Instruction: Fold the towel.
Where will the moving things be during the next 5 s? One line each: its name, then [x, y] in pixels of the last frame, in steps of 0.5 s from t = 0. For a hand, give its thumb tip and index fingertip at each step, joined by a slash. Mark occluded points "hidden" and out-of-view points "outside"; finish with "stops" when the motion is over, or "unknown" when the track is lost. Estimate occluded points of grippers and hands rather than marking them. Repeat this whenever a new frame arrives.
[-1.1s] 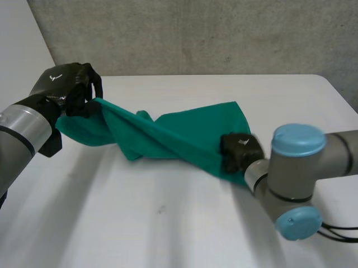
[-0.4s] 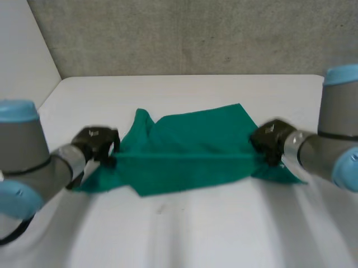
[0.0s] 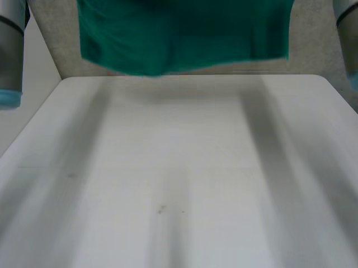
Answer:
green towel: [182, 20] [175, 128] [169, 142] [169, 142] [169, 142] [171, 137] [175, 152] [179, 166] [179, 155] [191, 147] [219, 153]
left gloved robot hand: outside [89, 160]/[97, 147] [85, 189]/[99, 149] [83, 188]/[106, 150] [81, 185]/[113, 157] [88, 166]/[101, 152] [79, 175]/[93, 157] [70, 185]/[85, 162] [86, 150]/[97, 125] [97, 129]/[106, 98] [93, 145]/[105, 101]
right gloved robot hand: outside [265, 154]/[256, 136] [266, 170]/[255, 152] [266, 171]/[255, 154] [266, 173]/[255, 155] [267, 171]/[256, 153] [278, 178]/[259, 157] [289, 185]/[262, 161] [270, 150]/[252, 127] [275, 124]/[265, 102] [329, 127]/[318, 107]

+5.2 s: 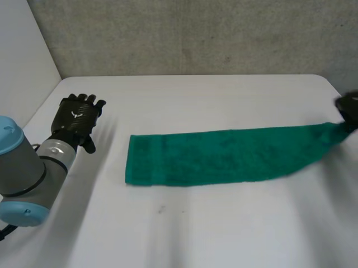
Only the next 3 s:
green towel: [231, 155] [211, 157] [191, 159] [176, 157] [164, 164] stops
left gloved robot hand: [91, 151]/[104, 102] [127, 154]/[142, 105] [163, 156]/[180, 108] [127, 168]/[139, 118] [148, 144]/[157, 90] [136, 129]/[142, 73] [126, 117]/[130, 59]
right gloved robot hand: [351, 128]/[339, 109] [297, 154]/[283, 127] [243, 181]/[228, 146] [200, 154]/[180, 125] [189, 159]/[169, 110] [222, 124]/[215, 71] [249, 96]/[251, 40]

